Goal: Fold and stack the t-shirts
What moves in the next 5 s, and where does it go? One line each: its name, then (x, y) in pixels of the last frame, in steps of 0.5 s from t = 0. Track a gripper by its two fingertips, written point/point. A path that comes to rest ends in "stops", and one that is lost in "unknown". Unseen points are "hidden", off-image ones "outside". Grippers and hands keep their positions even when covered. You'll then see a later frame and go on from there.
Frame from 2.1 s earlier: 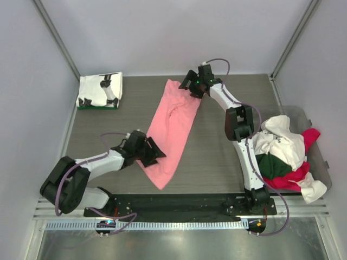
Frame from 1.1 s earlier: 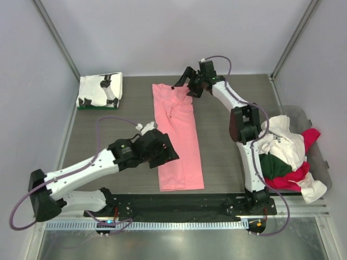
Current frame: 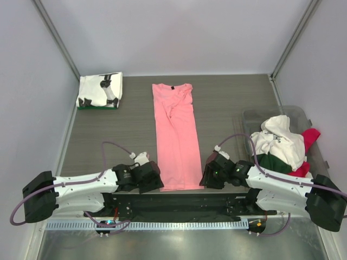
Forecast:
pink t-shirt: (178, 138) (178, 138) (178, 139) (176, 129) (175, 120) (175, 118) stops
robot's left gripper: (152, 188)/(163, 185) (161, 189)/(166, 187) (162, 190)/(162, 190) (162, 167)/(163, 167) (155, 136)/(155, 136) (155, 122)/(155, 122) (154, 114)/(157, 113) (142, 124)/(150, 119) (146, 150)/(154, 145) (151, 150)/(158, 147) (155, 153)/(160, 149)
robot's right gripper: (200, 184)/(207, 186) (200, 184)/(201, 184) (203, 186)/(203, 186) (199, 161)/(199, 161) (199, 126)/(199, 126) (196, 115)/(196, 115) (189, 106)/(198, 108) (198, 118)/(207, 121) (199, 144)/(206, 147) (197, 145)/(201, 146) (198, 146)/(198, 147)

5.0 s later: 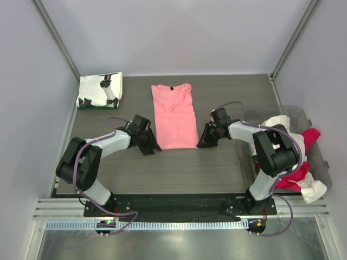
pink t-shirt: (175, 117) (175, 117) (175, 118) (176, 128) (178, 140) (178, 141) (177, 138) (177, 134) (177, 134) (177, 134) (173, 131)
robot's left gripper: (155, 153)/(160, 149) (156, 150)/(160, 148) (157, 148)/(158, 148) (161, 154)/(161, 154) (168, 173)/(168, 173) (157, 148)/(158, 148) (151, 125)/(152, 125) (147, 117)/(152, 114) (144, 122)/(153, 117) (155, 128)/(163, 124) (159, 119)/(159, 119)
robot's right gripper: (198, 146)/(198, 147) (197, 147)/(197, 147) (196, 147)/(196, 147) (203, 153)/(203, 153) (206, 169)/(206, 169) (205, 136)/(205, 136) (201, 114)/(201, 114) (191, 105)/(202, 107) (199, 120)/(213, 122) (205, 139)/(219, 142) (207, 146)/(221, 149)

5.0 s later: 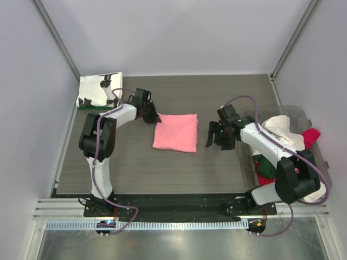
pink t-shirt: (176, 133) (136, 109) (113, 93) (109, 88) (107, 84) (104, 83) (101, 84) (99, 86) stops
robot's left gripper: (160, 121)/(160, 121) (129, 93)/(129, 93) (106, 74)/(106, 74) (105, 70)/(105, 70) (102, 65)/(102, 65) (98, 63)/(98, 63) (93, 65)/(94, 65) (76, 73)/(90, 64) (91, 91)/(105, 80) (94, 130)/(110, 120) (87, 145)/(104, 133)
robot's right gripper: (207, 146)/(221, 149) (207, 144)/(220, 146) (207, 146)/(219, 148) (207, 148)/(219, 150) (207, 150)/(218, 152) (207, 151)/(218, 153) (206, 155)/(217, 157) (195, 158)/(206, 158) (192, 154)/(205, 155) (193, 157)/(208, 157) (195, 160)/(211, 162)

